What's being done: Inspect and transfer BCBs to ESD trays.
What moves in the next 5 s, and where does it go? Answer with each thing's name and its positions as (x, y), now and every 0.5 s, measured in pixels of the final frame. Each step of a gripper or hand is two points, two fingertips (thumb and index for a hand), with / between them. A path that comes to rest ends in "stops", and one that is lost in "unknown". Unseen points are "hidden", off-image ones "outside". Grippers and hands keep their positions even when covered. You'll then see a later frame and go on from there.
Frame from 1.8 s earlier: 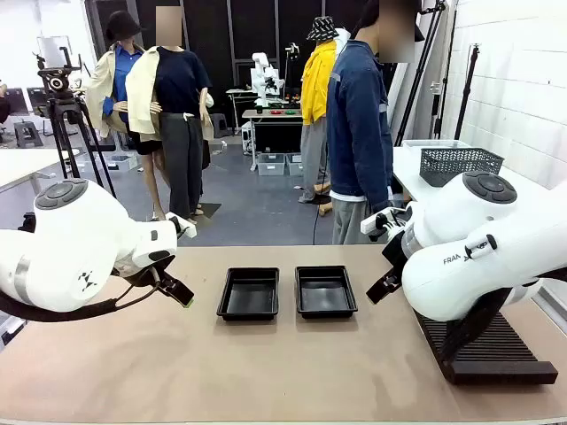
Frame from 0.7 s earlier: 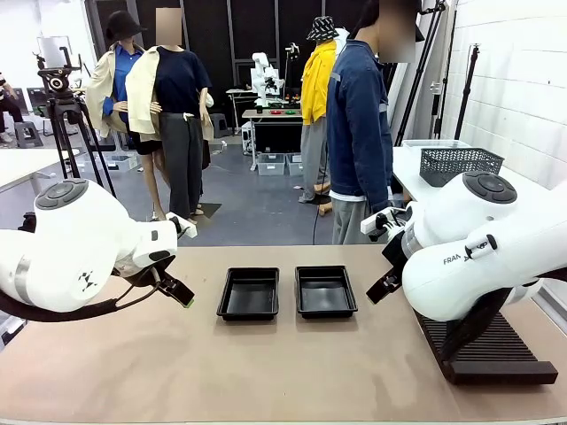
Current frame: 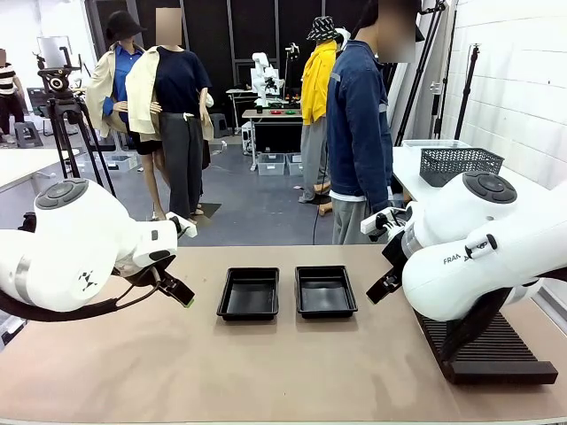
green circuit board: hidden hidden hidden hidden hidden hidden hidden (446, 144) (440, 145) (433, 147) (425, 154)
hand on the left: outside outside outside (446, 151)/(453, 151) (453, 161)/(460, 162) (461, 170)/(468, 174) (453, 155)/(460, 156) (444, 142)/(450, 141) (439, 144)/(446, 144) (433, 145)/(441, 147) (424, 151)/(431, 155)
hand on the right: outside outside outside outside outside outside outside (402, 147)/(398, 153) (414, 144)/(415, 149) (426, 141)/(432, 145) (425, 150)/(432, 155)
robot's left gripper: (189, 304)/(162, 286) (188, 294)/(160, 279) (180, 263)/(152, 258) (156, 226)/(136, 238) (105, 212)/(94, 234) (52, 213)/(53, 240) (43, 207)/(45, 235) stops
robot's right gripper: (400, 280)/(372, 300) (398, 274)/(370, 292) (405, 247)/(377, 255) (425, 235)/(401, 222) (472, 221)/(463, 193) (505, 228)/(508, 195) (515, 228)/(521, 194) stops

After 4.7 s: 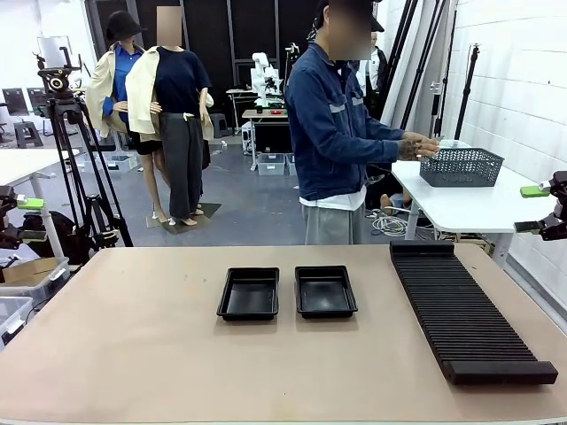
green circuit board: (431, 148) (421, 159) (411, 169) (403, 197) (435, 252) (454, 280) (452, 284) stops
hand on the left: (431, 146)/(439, 149) (419, 153)/(426, 158) (408, 161)/(413, 168) (398, 183)/(403, 197) (432, 239)/(440, 248) (451, 267)/(461, 276) (448, 263)/(459, 274) (431, 224)/(447, 229) (380, 208)/(385, 216) (366, 227)/(363, 236) (396, 216)/(396, 224)
hand on the right: (431, 140)/(439, 143) (422, 157)/(428, 162) (414, 174)/(417, 180) (398, 200)/(396, 210) outside outside outside outside outside outside outside
robot's right gripper: (515, 228)/(521, 194) (515, 228)/(521, 194) (515, 228)/(521, 194) (515, 228)/(521, 194) (515, 228)/(521, 194) (515, 228)/(521, 194) (515, 228)/(521, 194) (515, 228)/(521, 194) (515, 228)/(521, 194) (515, 227)/(520, 194) (501, 215)/(496, 188)

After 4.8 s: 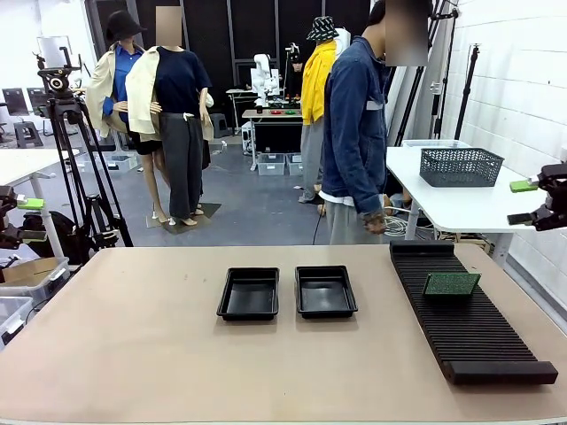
green circuit board: hidden hidden hidden hidden hidden hidden hidden (457, 137) (455, 133) (452, 131) (432, 158)
hand on the left: (384, 224)/(384, 232) (413, 204)/(415, 211) (441, 185)/(446, 190) (464, 166)/(471, 170) (463, 149)/(471, 153) (462, 136)/(472, 140) (461, 136)/(469, 140) (459, 135)/(467, 138) (456, 131)/(465, 134) (450, 129)/(457, 133) (435, 149)/(441, 156)
hand on the right: outside outside outside (399, 154)/(398, 162) outside outside outside (440, 126)/(451, 133) (446, 124)/(457, 133) (442, 128)/(451, 135) (422, 157)/(421, 165)
robot's right gripper: (508, 220)/(509, 189) (490, 218)/(480, 198) (486, 236)/(482, 233) (469, 242)/(477, 252) (462, 263)/(475, 282) (463, 262)/(474, 286) (460, 263)/(470, 287) (455, 266)/(463, 288) (456, 271)/(464, 293) (454, 271)/(460, 290) (454, 278)/(457, 287)

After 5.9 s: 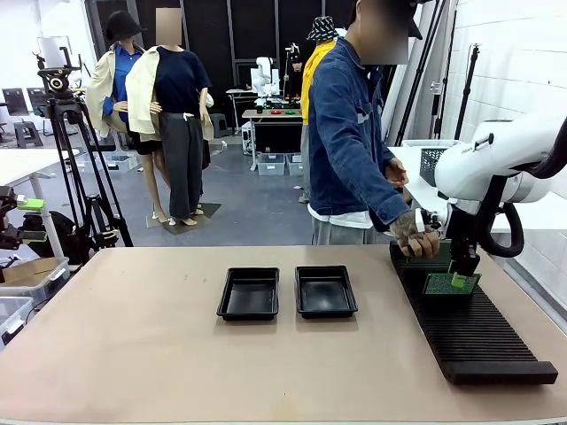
hand on the left: (431, 241)/(439, 251) (435, 224)/(445, 232) (439, 207)/(452, 213) (443, 190)/(459, 195) (368, 223)/(368, 231) (383, 199)/(382, 207) (421, 161)/(422, 168) (452, 150)/(457, 155) (460, 167)/(466, 172) (461, 168)/(467, 173) (462, 163)/(468, 168)
hand on the right: (405, 171)/(406, 182) (403, 168)/(405, 179) (401, 166)/(403, 176) (400, 163)/(402, 173) (399, 165)/(399, 175) outside outside (401, 156)/(398, 162) (404, 155)/(401, 161) stops
robot's right gripper: (454, 275)/(457, 286) (467, 243)/(474, 263) (512, 247)/(525, 277) (522, 255)/(535, 288) (519, 253)/(533, 286) (504, 240)/(515, 273) (478, 231)/(484, 257) (467, 236)/(473, 255) (464, 252)/(471, 270) (458, 261)/(464, 278) (451, 268)/(457, 283)

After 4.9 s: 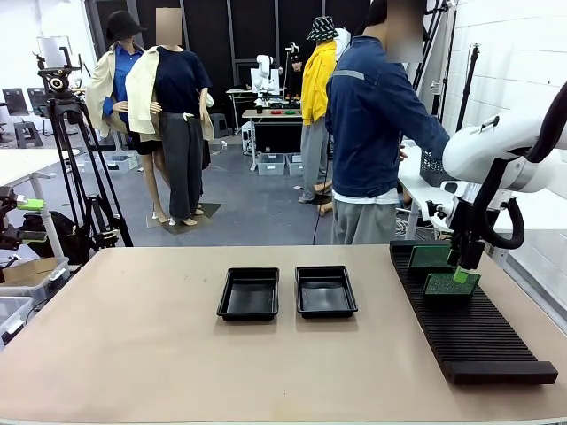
hand on the left: (461, 166)/(467, 172) (463, 149)/(471, 154) (460, 130)/(468, 134) (456, 132)/(465, 136) (456, 132)/(465, 136) (457, 132)/(465, 136) (458, 131)/(465, 134) (459, 130)/(466, 133) (459, 128)/(466, 128) (460, 127)/(467, 126) (464, 128)/(472, 130)
hand on the right: (407, 155)/(403, 161) (413, 144)/(413, 150) (431, 125)/(442, 130) (434, 125)/(444, 130) (435, 125)/(446, 131) (437, 126)/(447, 131) (438, 127)/(449, 133) stops
robot's right gripper: (452, 266)/(458, 282) (449, 273)/(456, 287) (447, 278)/(454, 291) (447, 277)/(454, 290) (447, 277)/(454, 290) (447, 273)/(455, 288) (449, 275)/(459, 293) (450, 272)/(460, 290) (452, 278)/(460, 293) stops

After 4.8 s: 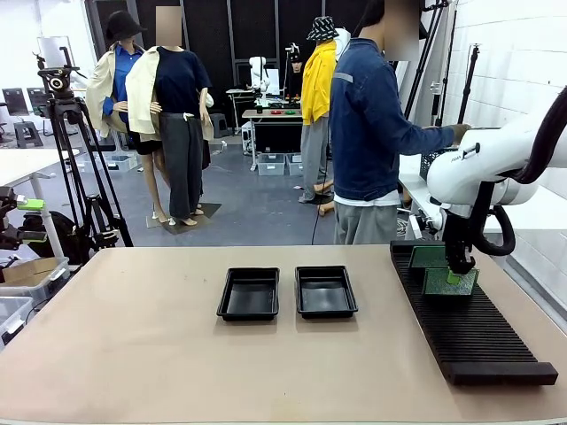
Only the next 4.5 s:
green circuit board: (450, 282) (452, 278) (454, 275) (447, 269) (437, 262) (417, 258) (377, 253) (339, 248) (313, 244) (287, 247)
hand on the left: (464, 128)/(472, 130) outside outside outside outside outside outside outside (402, 187)/(397, 195) (378, 207)/(372, 214)
robot's right gripper: (452, 282)/(453, 283) (452, 282)/(452, 282) (456, 276)/(456, 277) (452, 261)/(452, 262) (445, 254)/(445, 254) (421, 256)/(421, 257) (375, 248)/(374, 248) (340, 248)/(339, 248) (312, 237)/(311, 236) (289, 241)/(288, 240)

